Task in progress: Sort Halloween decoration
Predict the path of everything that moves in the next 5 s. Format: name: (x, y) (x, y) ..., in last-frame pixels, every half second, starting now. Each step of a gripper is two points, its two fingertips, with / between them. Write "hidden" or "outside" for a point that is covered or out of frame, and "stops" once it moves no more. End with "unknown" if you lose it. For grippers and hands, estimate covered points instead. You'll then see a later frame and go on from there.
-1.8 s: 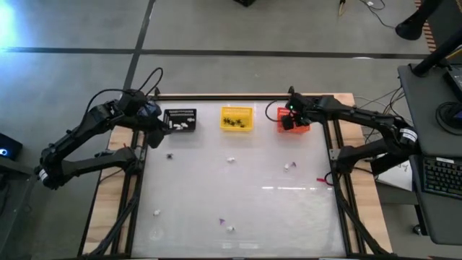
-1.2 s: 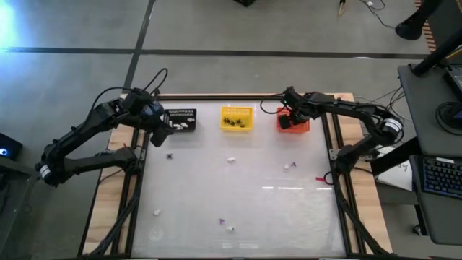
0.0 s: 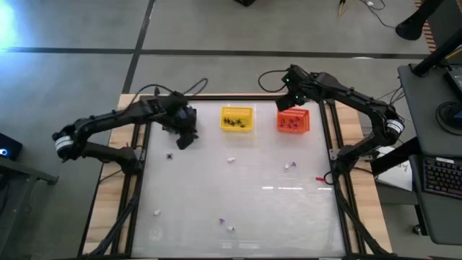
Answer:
small white ghost figure: (231, 160) (231, 160) (231, 160) (231, 160) (231, 160) (228, 157) (223, 153) (219, 150) hidden hidden hidden
robot's left gripper: (197, 133)/(198, 137) (209, 139)/(209, 144) (218, 148)/(219, 153) (226, 155)/(226, 159) (229, 158)/(229, 163) (229, 157)/(229, 161) (227, 158)/(227, 158) (213, 144)/(213, 144) (186, 122)/(186, 122) (176, 118)/(176, 118) (174, 117)/(177, 122)

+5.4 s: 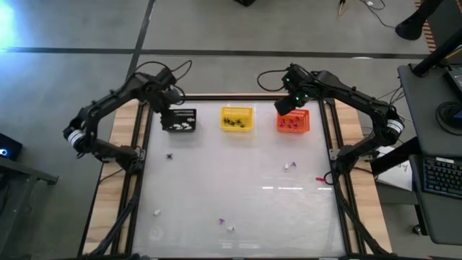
robot's left gripper: (169, 114)/(172, 119) (161, 109)/(164, 115) (155, 111)/(159, 117) (153, 111)/(156, 117) stops
robot's right gripper: (287, 105)/(290, 104) (270, 107)/(272, 106) (259, 134)/(261, 133) (247, 162)/(250, 159) (234, 191)/(237, 187) (226, 207)/(228, 203) (220, 216)/(222, 212) (220, 218)/(222, 214) (220, 220)/(222, 217) stops

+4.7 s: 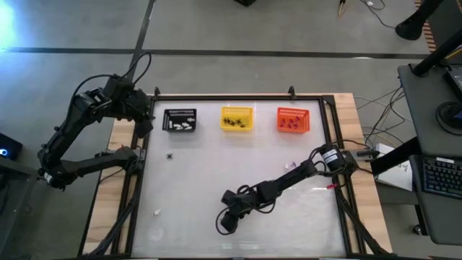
robot's right gripper: (223, 222)/(225, 218) (223, 222)/(225, 218) (223, 222)/(225, 219) (223, 218)/(223, 218) (242, 193)/(242, 193) (263, 173)/(263, 173) (273, 156)/(273, 156) (290, 136)/(290, 136) (296, 122)/(296, 122) stops

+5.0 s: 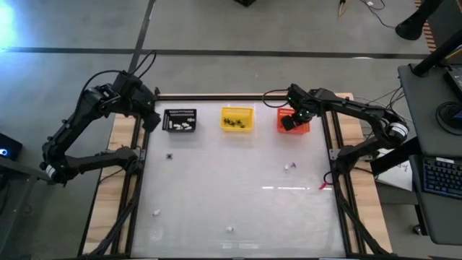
robot's left gripper: (155, 110)/(159, 115) (154, 111)/(158, 116) (156, 112)/(160, 116) (162, 117)/(166, 121) (162, 127)/(166, 131) (166, 136)/(170, 141) (168, 144)/(171, 149) stops
robot's right gripper: (296, 121)/(296, 121) (294, 122)/(297, 120) (290, 114)/(294, 112) (287, 110)/(291, 108) (285, 114)/(290, 110) (283, 119)/(288, 115) (284, 130)/(289, 126) (284, 137)/(289, 133) (287, 147)/(293, 143) (287, 155)/(293, 152) (286, 165)/(292, 165)

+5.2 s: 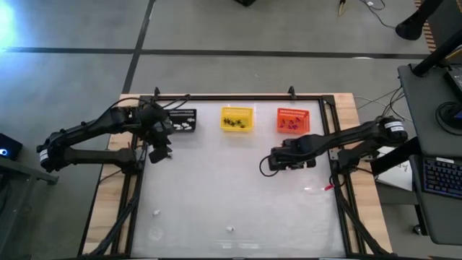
robot's left gripper: (170, 145)/(171, 151) (170, 144)/(171, 151) (170, 144)/(171, 151) (172, 143)/(173, 150) (181, 142)/(181, 149) (191, 144)/(189, 151) (199, 148)/(197, 154) (205, 149)/(201, 155) (207, 150)/(205, 153) stops
robot's right gripper: (282, 167)/(288, 166) (283, 170)/(289, 169) (285, 170)/(287, 170) (274, 166)/(274, 166) (242, 156)/(243, 156) (216, 151)/(216, 150) (206, 151)/(206, 150) (206, 151)/(206, 151) (206, 151)/(206, 151) (206, 152)/(206, 152) (207, 153)/(210, 149)

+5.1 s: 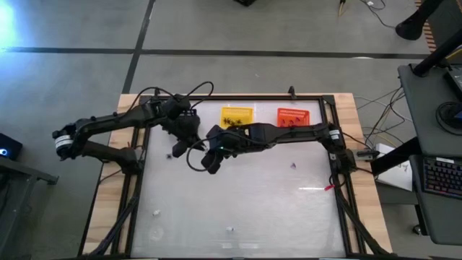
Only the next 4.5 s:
robot's left gripper: (204, 149)/(204, 149) (195, 134)/(195, 135) (181, 121)/(182, 121) (178, 120)/(179, 121) (178, 122)/(181, 125) (170, 131)/(174, 135) (170, 143)/(172, 148) (168, 148)/(171, 153) (169, 151)/(173, 156) (167, 154)/(171, 159)
robot's right gripper: (207, 153)/(211, 148) (218, 141)/(222, 136) (232, 124)/(235, 119) (239, 115)/(241, 110) (243, 112)/(245, 107) (244, 113)/(246, 107) (245, 114)/(247, 108) stops

